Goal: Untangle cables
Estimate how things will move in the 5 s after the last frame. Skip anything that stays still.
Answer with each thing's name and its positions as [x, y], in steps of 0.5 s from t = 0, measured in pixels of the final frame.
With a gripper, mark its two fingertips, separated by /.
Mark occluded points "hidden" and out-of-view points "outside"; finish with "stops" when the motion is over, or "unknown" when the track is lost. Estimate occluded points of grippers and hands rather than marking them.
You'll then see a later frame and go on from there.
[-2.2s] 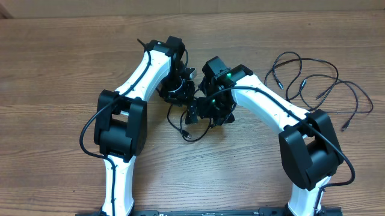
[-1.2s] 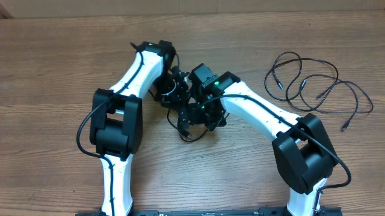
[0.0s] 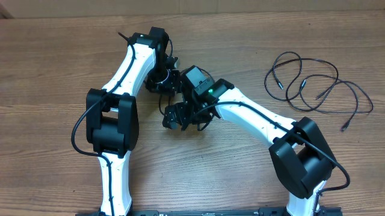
coiled black USB cable: [186, 96] [182, 90] [181, 89] [181, 89] [181, 89] [180, 90] [185, 91] [213, 84] [259, 65] [285, 70] [287, 78]
robot's left gripper: [173, 95]/[173, 95] [165, 93]/[166, 93] [163, 94]/[166, 94] [159, 97]/[168, 97] [140, 75]/[164, 69] [115, 75]/[137, 61] stops
robot's right gripper: [165, 125]/[189, 120] [162, 116]/[181, 108] [166, 117]/[180, 110] [167, 115]/[178, 108] [165, 112]/[176, 104] [167, 121]/[172, 116] [170, 118]/[170, 118] [185, 92]/[185, 92] [250, 51]/[250, 51] [296, 66]/[296, 66] [284, 70]/[309, 78]

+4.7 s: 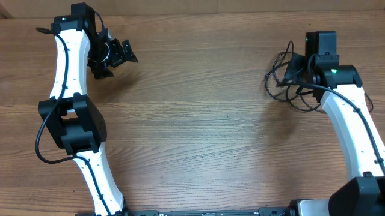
coiled black USB cable: [293, 74] [283, 80] [277, 83] stops
robot's right gripper: [292, 68]/[306, 73] [279, 71]/[308, 81] [276, 72]/[305, 81] stops

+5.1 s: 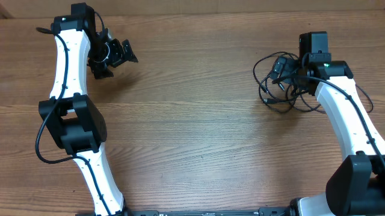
robot's left gripper: [114, 75]/[137, 61] [114, 75]/[137, 61] [122, 74]/[145, 61] [161, 73]/[186, 67] [176, 62]/[206, 60] [173, 57]/[204, 56] [169, 54]/[202, 54] [139, 44]/[177, 45] [133, 50]/[172, 50] [139, 55]/[175, 56] [147, 74]/[178, 75]

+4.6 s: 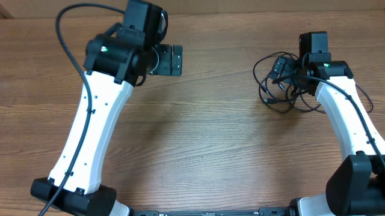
robot's left gripper: [141, 60]/[176, 61] [148, 76]/[179, 77] [160, 80]/[188, 81] [154, 89]/[181, 92] [137, 109]/[163, 108] [130, 121]/[156, 118] [125, 127]/[151, 123] [122, 136]/[149, 132] [115, 131]/[145, 130] [111, 127]/[142, 127] [111, 127]/[142, 127]

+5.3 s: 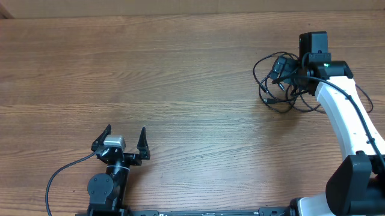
robot's right gripper: [276, 72]/[305, 81] [276, 72]/[305, 81] [276, 72]/[305, 81] [276, 71]/[305, 81] [276, 72]/[305, 81] [276, 72]/[305, 81] [276, 72]/[305, 81] [276, 72]/[305, 81] [276, 72]/[305, 81] [278, 69]/[307, 79] [304, 54]/[339, 67]

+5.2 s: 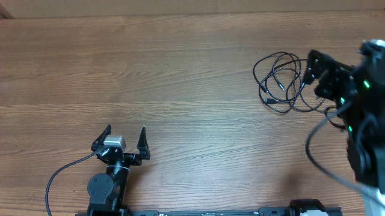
robot's right gripper: [315, 57]/[352, 69] [327, 64]/[366, 77] [312, 107]/[346, 117] [295, 132]/[325, 141] [288, 147]/[317, 156] [301, 122]/[331, 129] [298, 115]/[334, 113] [281, 121]/[313, 120] stops

